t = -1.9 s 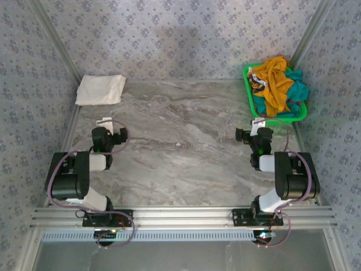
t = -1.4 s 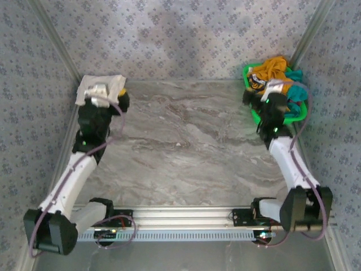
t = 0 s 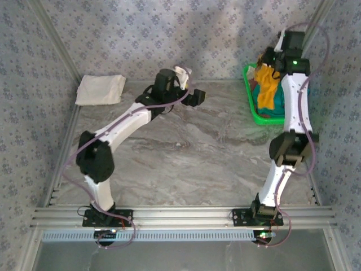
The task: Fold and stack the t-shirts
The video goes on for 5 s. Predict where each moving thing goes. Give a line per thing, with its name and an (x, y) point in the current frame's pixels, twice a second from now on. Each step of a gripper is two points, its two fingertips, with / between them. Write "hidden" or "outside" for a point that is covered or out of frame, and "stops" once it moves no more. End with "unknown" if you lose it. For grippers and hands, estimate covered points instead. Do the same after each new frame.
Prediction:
orange printed t-shirt: (270, 81) (212, 80) (187, 130) (187, 130) (187, 130) (187, 128) (186, 124) (185, 119) (185, 120) (185, 127) (186, 130)
robot's left gripper: (189, 82)/(205, 89) (155, 80)/(174, 91) (131, 123)/(149, 126) (138, 140)/(153, 141) (150, 123)/(163, 123) (162, 123)/(162, 123) (137, 100)/(137, 100) (126, 79)/(126, 79) (122, 67)/(122, 67) (149, 84)/(149, 84) (129, 111)/(144, 111)
robot's right gripper: (268, 50)/(268, 50) (222, 31)/(223, 31) (206, 92)/(218, 96) (185, 142)/(196, 141) (186, 156)/(196, 154) (199, 144)/(199, 144) (217, 113)/(218, 113) (232, 82)/(232, 82) (237, 70)/(237, 70) (238, 78)/(238, 78) (224, 82)/(238, 85)

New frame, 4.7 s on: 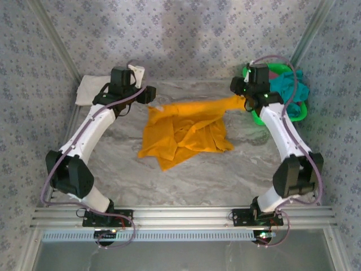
orange printed t-shirt: (185, 130) (187, 130) (187, 130) (186, 130) (183, 130) (170, 132) (152, 139) (147, 140) (167, 136) (177, 144) (177, 145)
robot's left gripper: (139, 83)/(153, 86) (130, 134)/(143, 133) (142, 146)/(148, 145) (142, 146)/(142, 146) (126, 136)/(126, 136) (110, 132)/(110, 132) (69, 108)/(69, 108) (24, 89)/(24, 89) (96, 33)/(97, 33) (114, 65)/(127, 61) (144, 98)/(156, 95)
robot's right gripper: (233, 77)/(242, 80) (198, 106)/(212, 104) (162, 159)/(172, 151) (155, 170)/(163, 161) (162, 161)/(162, 161) (185, 155)/(186, 155) (218, 127)/(219, 126) (249, 101)/(249, 101) (248, 62)/(249, 62) (229, 69)/(241, 71) (214, 105)/(224, 106)

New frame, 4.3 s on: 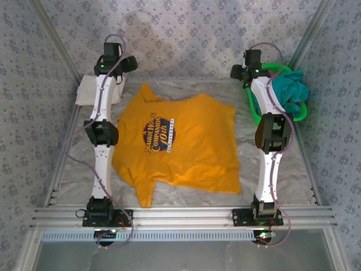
robot's left gripper: (118, 63)/(132, 58) (132, 71)/(145, 68) (135, 100)/(145, 97) (140, 96)/(149, 92) (144, 101)/(151, 98) (149, 99)/(151, 98) (154, 86)/(154, 86) (168, 65)/(174, 64) (146, 72)/(149, 71) (134, 103)/(135, 102) (135, 108)/(135, 108)
robot's right gripper: (234, 67)/(246, 69) (211, 88)/(221, 89) (216, 105)/(226, 106) (214, 107)/(223, 108) (213, 107)/(223, 108) (213, 107)/(223, 108) (213, 107)/(222, 108) (212, 107)/(222, 108) (212, 105)/(221, 107) (222, 109)/(222, 109) (218, 107)/(219, 107)

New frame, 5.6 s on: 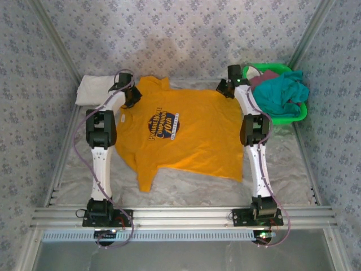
robot's left gripper: (138, 96)/(138, 96) (132, 105)/(132, 105) (133, 126)/(133, 126) (132, 135)/(132, 135) (136, 120)/(136, 120) (122, 125)/(126, 122) (140, 161)/(146, 159) (143, 165)/(147, 164) (144, 168)/(147, 166) (147, 167)/(150, 166) (148, 167)/(149, 167)
robot's right gripper: (220, 86)/(220, 86) (219, 91)/(219, 91) (227, 114)/(227, 114) (226, 106)/(226, 106) (224, 96)/(225, 96) (221, 87)/(227, 89) (206, 129)/(215, 129) (206, 123)/(215, 122) stops

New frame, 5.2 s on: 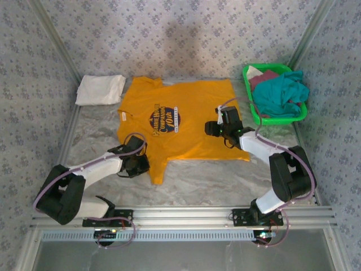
robot's left gripper: (148, 167)/(148, 167) (150, 166)/(152, 165) (151, 166)/(155, 165) (152, 166)/(153, 166) (145, 167)/(145, 167) (122, 166)/(122, 166) (120, 170)/(120, 170) (120, 168)/(120, 168) (119, 168)/(119, 168) (117, 170)/(117, 170) (111, 170)/(111, 170)
robot's right gripper: (205, 123)/(215, 123) (205, 122)/(215, 122) (206, 122)/(216, 122) (207, 122)/(216, 123) (208, 121)/(218, 122) (217, 123)/(227, 125) (238, 142)/(248, 148) (239, 152)/(247, 159) (242, 156)/(244, 158) stops

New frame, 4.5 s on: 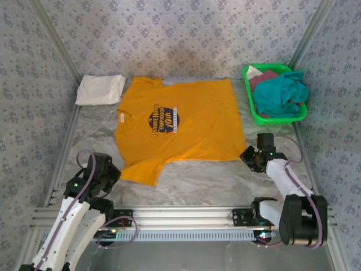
orange printed t-shirt: (178, 126) (177, 128) (177, 123) (177, 119) (177, 118) (177, 117) stops
robot's left gripper: (117, 170)/(117, 170) (111, 170)/(111, 170) (112, 153)/(112, 153) (111, 126)/(111, 126) (115, 118)/(115, 118) (118, 110)/(118, 110) (117, 103)/(117, 103) (120, 98)/(126, 95) (112, 117)/(122, 110) (135, 134)/(142, 129) (144, 132)/(146, 131)
robot's right gripper: (243, 154)/(243, 155) (243, 156)/(244, 156) (243, 144)/(244, 144) (240, 129)/(241, 129) (240, 130)/(240, 130) (240, 129)/(240, 129) (240, 121)/(240, 121) (235, 119)/(239, 122) (192, 111)/(201, 109) (178, 118)/(186, 113) (186, 120)/(193, 117)

